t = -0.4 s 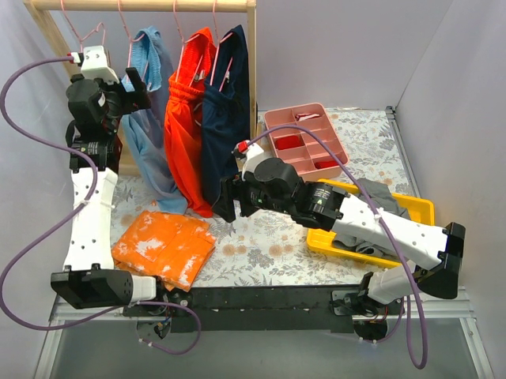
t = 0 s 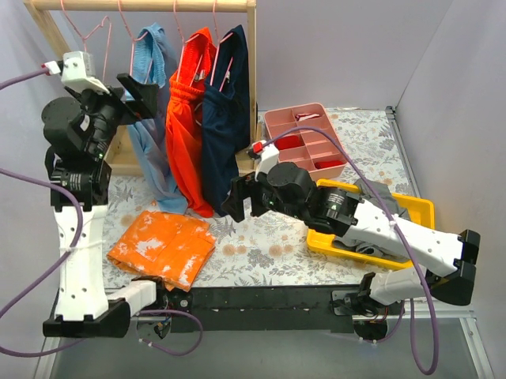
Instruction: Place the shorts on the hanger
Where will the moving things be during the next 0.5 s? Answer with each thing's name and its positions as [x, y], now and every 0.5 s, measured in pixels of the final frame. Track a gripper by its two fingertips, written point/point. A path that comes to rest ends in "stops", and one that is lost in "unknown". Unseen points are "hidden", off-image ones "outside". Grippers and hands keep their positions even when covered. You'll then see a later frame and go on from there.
robot's left gripper: [124, 89]/[159, 85] [244, 152]/[275, 162]
robot's right gripper: [223, 205]/[246, 193] [275, 211]/[301, 207]

